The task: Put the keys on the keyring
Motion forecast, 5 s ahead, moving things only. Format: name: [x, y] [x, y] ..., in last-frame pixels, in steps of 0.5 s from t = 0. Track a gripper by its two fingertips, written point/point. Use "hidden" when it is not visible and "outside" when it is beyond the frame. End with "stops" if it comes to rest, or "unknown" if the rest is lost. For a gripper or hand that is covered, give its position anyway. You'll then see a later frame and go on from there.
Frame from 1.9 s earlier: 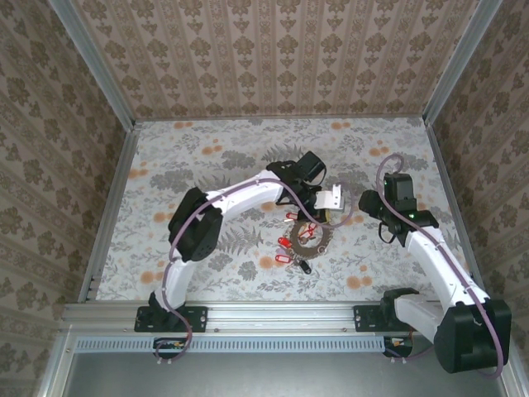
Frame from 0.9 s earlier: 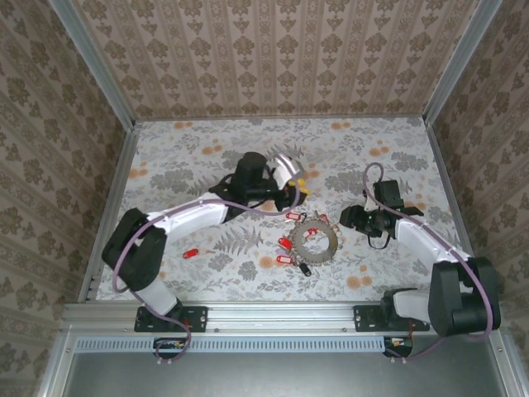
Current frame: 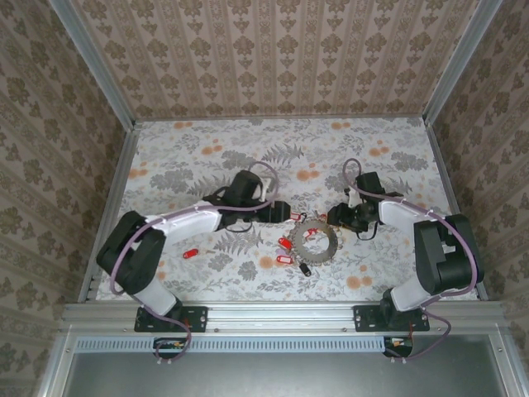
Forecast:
metal keyring disc with tagged keys: [315, 241] [315, 241] [313, 242] [312, 243] [308, 240] [310, 213] [311, 184] [310, 179] [310, 174] [303, 173] [299, 172]
robot's left gripper: [271, 212]/[288, 212] [286, 230]/[297, 231] [287, 231]/[293, 232] [287, 231]/[291, 231] [284, 226]/[291, 227] [266, 198]/[284, 196] [272, 187]/[284, 178] [285, 177]/[292, 170] [288, 168]/[291, 166] [287, 159]/[289, 158] [284, 150]/[286, 151]
robot's right gripper: [328, 222]/[340, 226] [326, 229]/[336, 232] [323, 232]/[331, 235] [322, 234]/[329, 237] [322, 232]/[324, 233] [328, 206]/[329, 207] [332, 181]/[332, 182] [329, 177]/[329, 177] [329, 173]/[330, 174] [334, 171]/[341, 173] [343, 179]/[354, 176]

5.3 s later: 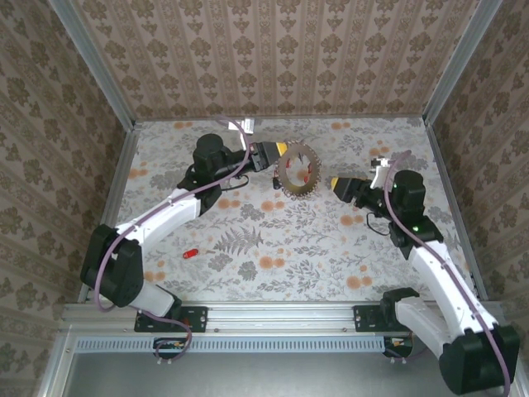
metal keyring disc with tagged keys: [298, 170] [295, 170] [288, 170] [288, 170] [288, 168] [290, 166] [296, 166] [296, 170] [295, 175] [297, 173] [298, 167]
robot's left gripper: [283, 147]/[284, 147] [279, 152]/[280, 150] [278, 146]/[279, 144] [273, 142]/[273, 141] [270, 146]/[271, 145] [272, 146]/[272, 146] [267, 158]/[274, 147] [264, 167]/[278, 159] [277, 163]/[281, 161] [280, 160]/[281, 160] [280, 154]/[280, 154]
robot's right gripper: [333, 180]/[343, 181] [314, 177]/[320, 186] [306, 169]/[308, 176] [306, 167]/[307, 171] [304, 172]/[309, 182] [303, 168]/[305, 171] [310, 166]/[311, 168] [311, 160]/[312, 161] [308, 167]/[309, 168] [310, 165]/[311, 166] [332, 159]/[342, 160]

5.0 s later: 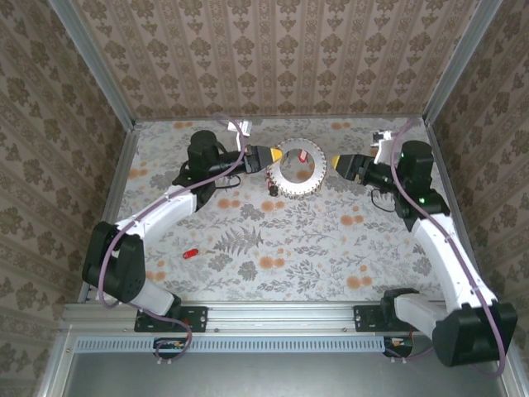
robot's right gripper: [333, 159]/[343, 160] [328, 190]/[333, 185] [319, 195]/[323, 190] [314, 193]/[318, 188] [315, 196]/[320, 190] [315, 195]/[319, 191] [314, 194]/[318, 190] [311, 196]/[315, 190] [314, 192]/[318, 188] stops

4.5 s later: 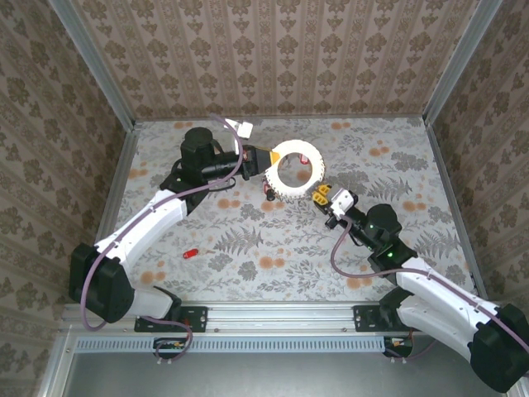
metal keyring disc with tagged keys: [295, 170] [294, 168] [294, 167] [294, 167] [294, 168] [295, 170] [295, 172] [297, 180] [302, 195] [307, 210] [302, 216]
robot's left gripper: [277, 155]/[278, 155] [277, 154]/[277, 154] [276, 152]/[277, 153] [277, 154]/[277, 154] [277, 154]/[278, 154] [273, 153]/[274, 154] [272, 163]/[273, 162] [275, 163]/[275, 162] [267, 173]/[275, 168] [263, 185]/[274, 180] [276, 190]/[282, 200]
robot's right gripper: [313, 191]/[315, 188] [313, 189]/[315, 187] [314, 192]/[317, 188] [313, 190]/[317, 186] [316, 186]/[317, 186] [316, 187]/[317, 186] [318, 186]/[319, 186] [317, 181]/[318, 180] [315, 177]/[315, 176] [312, 196]/[312, 196] [302, 210]/[302, 209]

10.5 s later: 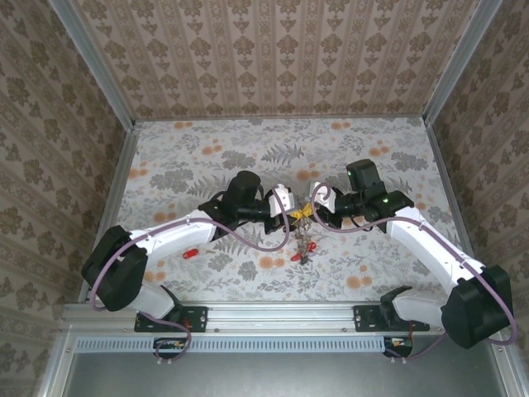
metal keyring disc with tagged keys: [303, 231] [301, 223] [266, 181] [252, 175] [250, 175] [250, 175] [250, 175] [249, 176] [249, 177] [255, 183] [263, 190]
key with red tag: [191, 253] [191, 253] [191, 253] [191, 253] [191, 253] [192, 253] [193, 252] [191, 252] [194, 251] [230, 247] [276, 242]
robot's left gripper: [301, 215]/[301, 215] [296, 205]/[296, 205] [265, 171]/[265, 171] [247, 160]/[247, 160] [241, 157]/[241, 157] [242, 158]/[242, 158] [242, 159]/[242, 159] [242, 160]/[242, 160] [242, 161]/[242, 161] [252, 169]/[252, 169] [264, 188]/[264, 188]
robot's right gripper: [303, 213]/[304, 213] [305, 210]/[306, 203] [270, 241]/[269, 235] [219, 267]/[218, 260] [199, 258]/[198, 250] [197, 260]/[196, 251] [199, 260]/[199, 251] [195, 255]/[195, 244] [195, 254]/[195, 246] [238, 247]/[238, 246] [302, 238]/[303, 238]

